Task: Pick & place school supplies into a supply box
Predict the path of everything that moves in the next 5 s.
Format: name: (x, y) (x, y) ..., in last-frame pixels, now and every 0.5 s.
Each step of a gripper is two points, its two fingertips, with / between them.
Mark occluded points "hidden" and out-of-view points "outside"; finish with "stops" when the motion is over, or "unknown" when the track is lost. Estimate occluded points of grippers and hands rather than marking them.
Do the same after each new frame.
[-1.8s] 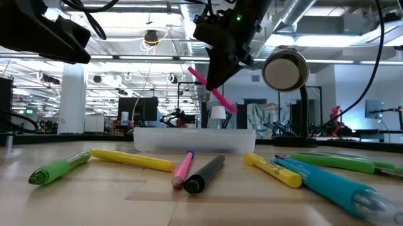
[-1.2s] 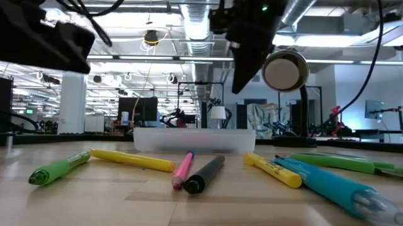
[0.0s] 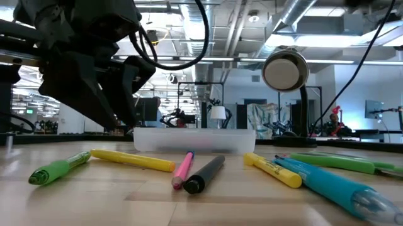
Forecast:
yellow highlighter with orange ring: (133, 160) (133, 159) (134, 158) (137, 156) (141, 148) (154, 132) (181, 119) (198, 111) hidden hidden hidden
robot's left gripper: (133, 125)/(116, 128) (133, 145)/(115, 149) (131, 163)/(119, 166) (131, 159)/(128, 161) (132, 158)/(129, 159) (162, 116)/(161, 118) (194, 109)/(194, 110) (196, 110)/(193, 114) (197, 89)/(190, 93) (155, 73)/(141, 78) (102, 49)/(91, 57)
robot's right gripper: (363, 2)/(350, 6) outside (396, 0)/(381, 3) (376, 12)/(365, 13) (378, 13)/(367, 14) (378, 13)/(367, 14) (379, 12)/(367, 14) (379, 12)/(367, 13) (349, 47)/(346, 50) (317, 94)/(320, 94) (297, 110)/(305, 110)

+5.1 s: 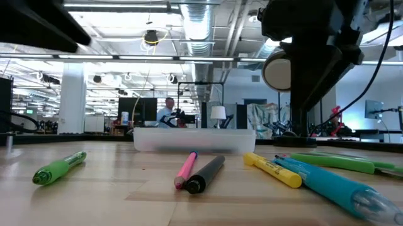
green-handled scissors: (350, 163) (350, 163) (350, 163) (356, 163) (362, 163) (368, 163) (369, 163) (367, 163) (358, 148) (322, 115) (241, 105)
robot's left gripper: (90, 41)/(78, 48) (72, 27)/(61, 31) stops
robot's right gripper: (296, 110)/(305, 111) (319, 136)/(332, 134) (316, 148)/(330, 147) (315, 157)/(328, 156) (325, 162)/(333, 161) (341, 165)/(343, 164) (339, 165)/(340, 163) (332, 163)/(333, 161) (332, 151)/(332, 149) (278, 110)/(279, 110) (205, 95)/(207, 94)

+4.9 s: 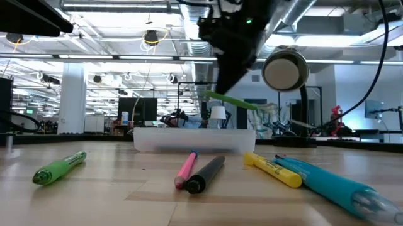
green-handled scissors: (248, 106) (213, 101) (207, 99) (203, 109) (199, 119) (195, 130) (193, 135) (190, 139) stops
robot's left gripper: (72, 28)/(60, 32) (71, 30)/(60, 34) (71, 30)/(60, 34) (72, 29)/(60, 33) (68, 39)/(56, 43) (67, 42)/(55, 45) (67, 44)/(54, 48) (56, 53)/(31, 54) (80, 120)/(46, 129) (94, 132)/(68, 140) (91, 136)/(63, 143)
robot's right gripper: (215, 97)/(217, 97) (188, 87)/(190, 87) (183, 83)/(185, 84) (174, 101)/(177, 101) (169, 117)/(172, 117) (168, 121)/(171, 121) (173, 110)/(179, 111) (186, 26)/(188, 34) outside outside outside

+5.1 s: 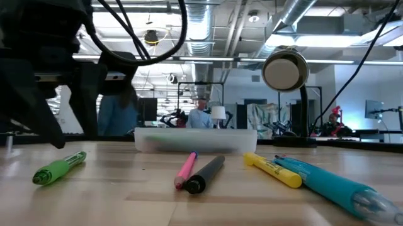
green pen: (59, 168) (66, 168) (81, 167) (98, 163) (115, 160) (117, 160) (123, 159) (124, 158) (122, 157) (122, 155) (138, 145)
robot's left gripper: (96, 137)/(68, 144) (92, 149)/(62, 155) (98, 183)/(72, 189) (108, 182)/(89, 188) (107, 180)/(89, 185) (109, 177)/(93, 181) (113, 175)/(101, 179) (110, 166)/(93, 170) (105, 164)/(94, 167) (101, 165)/(95, 166) (122, 153)/(117, 155)

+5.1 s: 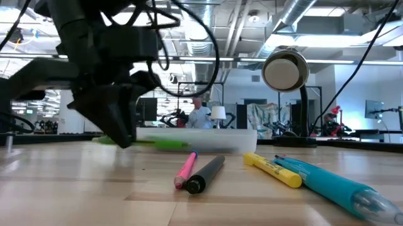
green pen: (142, 143) (186, 107) hidden hidden hidden hidden hidden hidden hidden hidden hidden
teal pen: (338, 190) (338, 190) (338, 190) (338, 190) (338, 190) (338, 190) (338, 190) (341, 187) (346, 184) (351, 180) (361, 173)
yellow highlighter with blue print: (273, 169) (273, 169) (273, 169) (273, 169) (273, 169) (273, 169) (273, 169) (264, 169) (253, 168) (245, 167) (245, 167)
robot's left gripper: (132, 145)/(127, 147) (180, 110)/(177, 112) (197, 111)/(196, 112) (200, 103)/(198, 106) (184, 25)/(173, 22) (138, 20)/(124, 19) (110, 23)/(98, 22) (106, 19)/(95, 18) stops
robot's right gripper: outside outside outside outside outside/(343, 12) (322, 41)/(329, 53) (276, 88)/(291, 95) (291, 131)/(305, 134) (285, 144)/(301, 146) (306, 173)/(326, 169) (380, 203)/(391, 195)

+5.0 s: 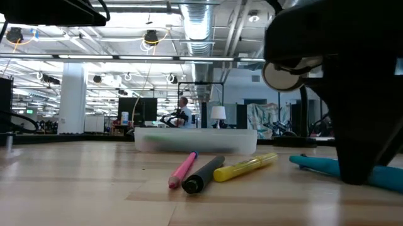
teal pen: (361, 173) (358, 172) (355, 171) (351, 164) (343, 132) (285, 112) (224, 110) hidden hidden hidden hidden
robot's left gripper: (105, 20)/(94, 19) (105, 20)/(93, 19) (105, 21)/(93, 20) (104, 23)/(93, 22) (104, 23)/(93, 22) (104, 23)/(93, 22) (103, 29)/(91, 29) (103, 30)/(91, 30) (94, 24)/(81, 24) (92, 24)/(78, 24) (91, 17)/(72, 13)
robot's right gripper: (380, 203)/(391, 195) outside outside outside (395, 149)/(390, 147) (279, 110)/(279, 108) (225, 116)/(227, 115) (206, 120)/(208, 119) (209, 126)/(214, 122) (215, 98)/(224, 94) (247, 32)/(255, 36)

